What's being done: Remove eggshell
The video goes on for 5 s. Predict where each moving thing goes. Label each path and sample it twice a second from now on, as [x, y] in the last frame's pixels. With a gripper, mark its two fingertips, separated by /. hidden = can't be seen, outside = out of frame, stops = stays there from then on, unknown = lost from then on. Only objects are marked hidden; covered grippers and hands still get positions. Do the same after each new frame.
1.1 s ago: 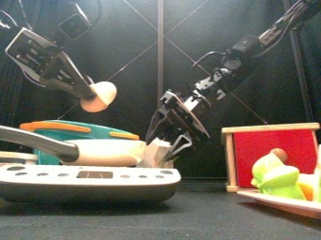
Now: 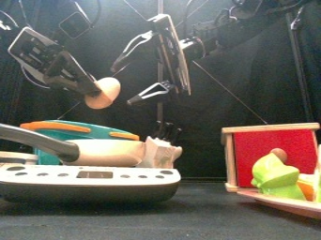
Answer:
right gripper: [112, 71]/[128, 103] [101, 77]/[118, 110] [98, 80]/[114, 105] [99, 81]/[114, 103] [99, 82]/[114, 103] [100, 83]/[115, 103] [105, 80]/[117, 100] [102, 74]/[115, 97] [98, 76]/[113, 104] [98, 79]/[112, 102] [99, 81]/[112, 102]

